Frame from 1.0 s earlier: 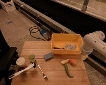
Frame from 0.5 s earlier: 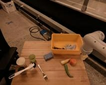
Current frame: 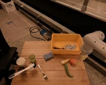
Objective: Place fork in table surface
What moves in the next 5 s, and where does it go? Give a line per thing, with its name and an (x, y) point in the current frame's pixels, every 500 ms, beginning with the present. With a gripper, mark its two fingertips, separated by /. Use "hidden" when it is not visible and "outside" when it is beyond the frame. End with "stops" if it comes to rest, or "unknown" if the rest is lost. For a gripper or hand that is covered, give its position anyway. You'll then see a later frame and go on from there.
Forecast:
robot's right gripper: (82, 60)/(80, 51) (82, 60)/(80, 51) (82, 60)/(80, 51) (81, 60)/(77, 51) (73, 61)/(65, 53) (65, 64)/(55, 58) (64, 64)/(54, 59) (54, 65)/(44, 64) (49, 66)/(39, 66) (47, 67)/(38, 68) (46, 69)/(36, 70)

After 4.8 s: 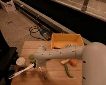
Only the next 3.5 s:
metal fork: (43, 73) (43, 73) (43, 73) (43, 71) (43, 70) (44, 69) (47, 68) (50, 68)
robot's right gripper: (47, 68)/(37, 69) (46, 71)/(36, 72) (45, 72)/(39, 73) (42, 72)/(41, 73) (42, 72)/(42, 72) (45, 67)/(44, 67) (49, 66)/(48, 66) (53, 69)/(48, 67)

